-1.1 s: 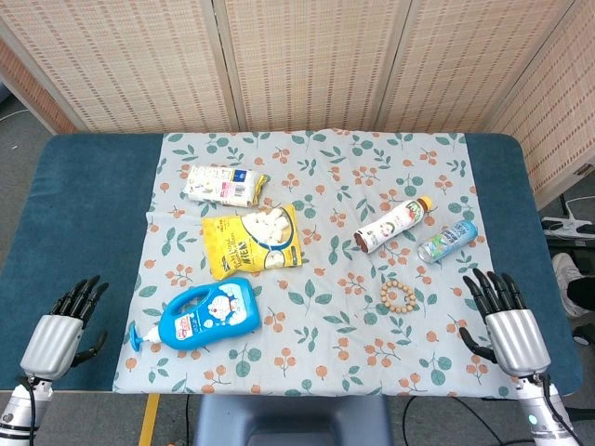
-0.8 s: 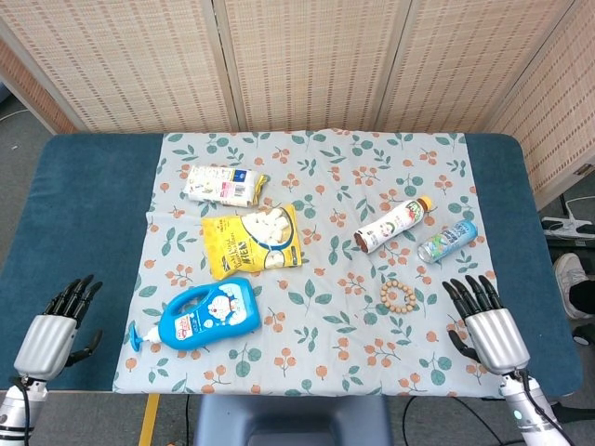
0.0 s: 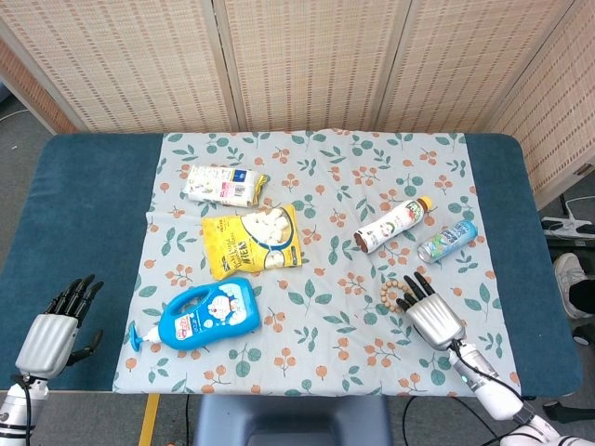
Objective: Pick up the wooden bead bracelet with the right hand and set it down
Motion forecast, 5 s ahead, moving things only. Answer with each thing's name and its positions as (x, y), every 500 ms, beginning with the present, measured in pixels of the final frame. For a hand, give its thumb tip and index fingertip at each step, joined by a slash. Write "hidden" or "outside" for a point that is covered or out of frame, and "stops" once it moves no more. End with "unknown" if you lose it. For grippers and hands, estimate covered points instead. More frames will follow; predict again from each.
wooden bead bracelet: (398, 296) (400, 298) (394, 303) (378, 292) (374, 281) (370, 290) (370, 294) (368, 298) (365, 304) stops
right robot hand: (399, 303)/(397, 299) (397, 309)/(394, 301) (396, 316)/(390, 302) (379, 292)/(382, 283) (363, 284)/(377, 281) (355, 295)/(372, 304) (352, 299)/(373, 315) (348, 302)/(370, 319) (345, 308)/(366, 326) (340, 313)/(362, 330) (341, 313)/(362, 331)

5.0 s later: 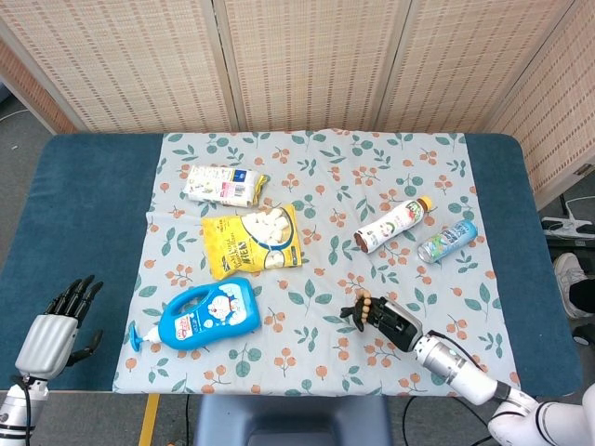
wooden bead bracelet: (363, 306) (364, 306) (362, 305) (363, 304) (363, 303) (369, 301) (383, 287) (400, 276) (407, 276) (408, 281) (404, 281)
right robot hand: (341, 313)/(362, 331) (342, 313)/(362, 332) (340, 313)/(362, 332) (340, 311)/(362, 331) (337, 311)/(361, 330) (356, 310)/(362, 329) (384, 302)/(370, 304) (403, 301)/(387, 278) (413, 309)/(396, 274) (417, 319)/(396, 278) (419, 322)/(396, 279)

